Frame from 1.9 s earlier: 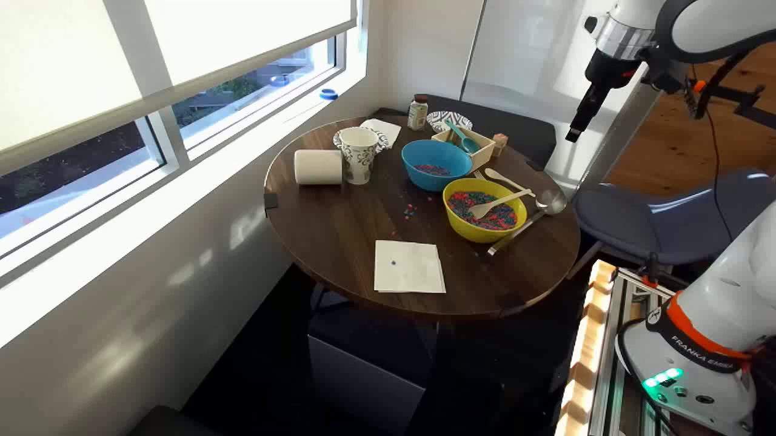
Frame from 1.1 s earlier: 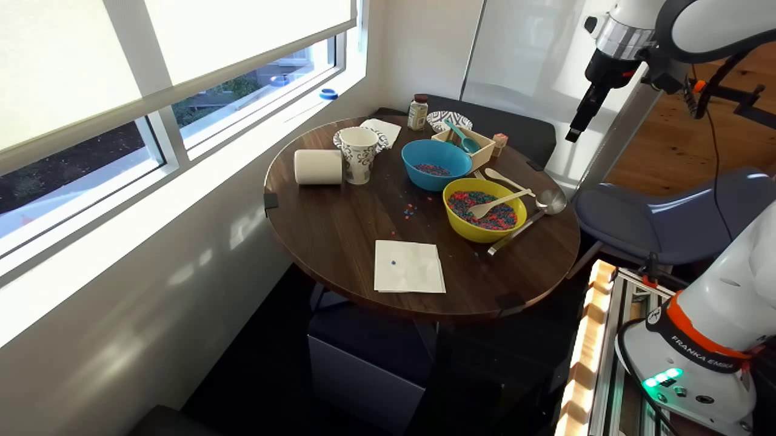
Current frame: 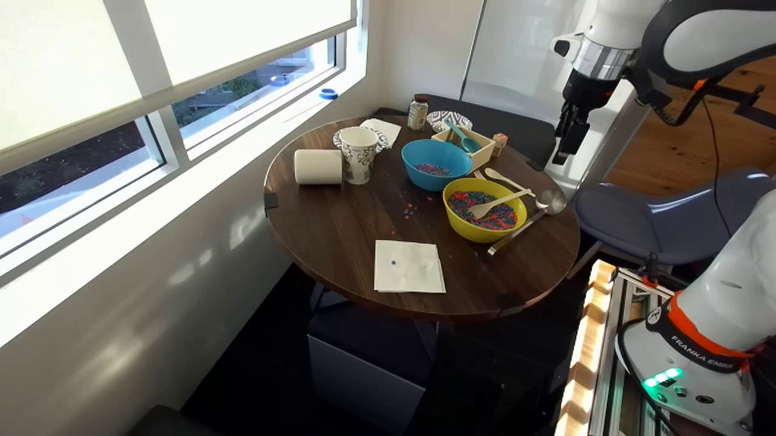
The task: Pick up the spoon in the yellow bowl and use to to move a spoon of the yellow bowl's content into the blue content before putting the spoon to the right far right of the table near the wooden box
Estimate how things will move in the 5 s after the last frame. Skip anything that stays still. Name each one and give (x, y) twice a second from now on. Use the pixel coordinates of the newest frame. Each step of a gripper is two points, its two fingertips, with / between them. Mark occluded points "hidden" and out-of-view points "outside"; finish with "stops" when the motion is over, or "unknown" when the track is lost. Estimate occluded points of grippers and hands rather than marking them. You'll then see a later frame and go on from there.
gripper: (558, 137)/(558, 163) (536, 165)/(552, 193) (523, 175)/(546, 200) (515, 182)/(526, 194) (509, 186)/(520, 197) (503, 188)/(515, 200) (500, 191)/(511, 203) (502, 198)/(505, 202) (498, 198)/(502, 202) (506, 185)/(510, 189) (516, 181)/(520, 185)

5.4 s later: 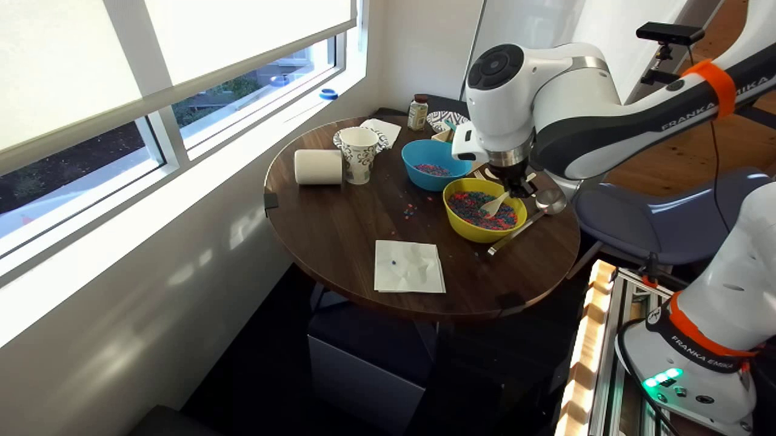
light wooden spoon: (506, 196) (492, 203) (486, 202) (486, 197) (486, 191) (486, 179) (487, 151) (486, 139) (478, 144) (465, 144) (461, 130)
gripper: (510, 189)/(514, 192) (494, 199)/(498, 202) (485, 200)/(488, 203) (481, 199)/(486, 202) (484, 195)/(489, 198) (489, 177)/(493, 180) (490, 147)/(494, 151) (491, 132)/(493, 136) (483, 142)/(484, 146) (472, 140)/(474, 144) (464, 119)/(467, 124)

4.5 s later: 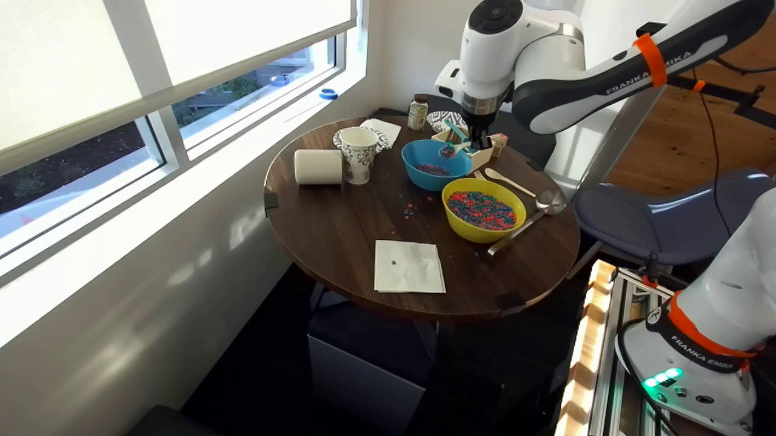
light wooden spoon: (466, 145) (462, 131) (463, 136) (485, 129) (522, 118) (560, 109) (553, 131) (538, 145) (533, 155) (527, 165) (523, 173)
gripper: (473, 140)/(475, 145) (464, 120)/(467, 125) (467, 116)/(471, 121) (488, 121)/(491, 126) (539, 91)/(540, 97) (568, 106)/(567, 111) (560, 133)/(558, 136) (542, 151)/(541, 153) (534, 168)/(532, 170) (530, 173)/(528, 176) (522, 161)/(515, 172)

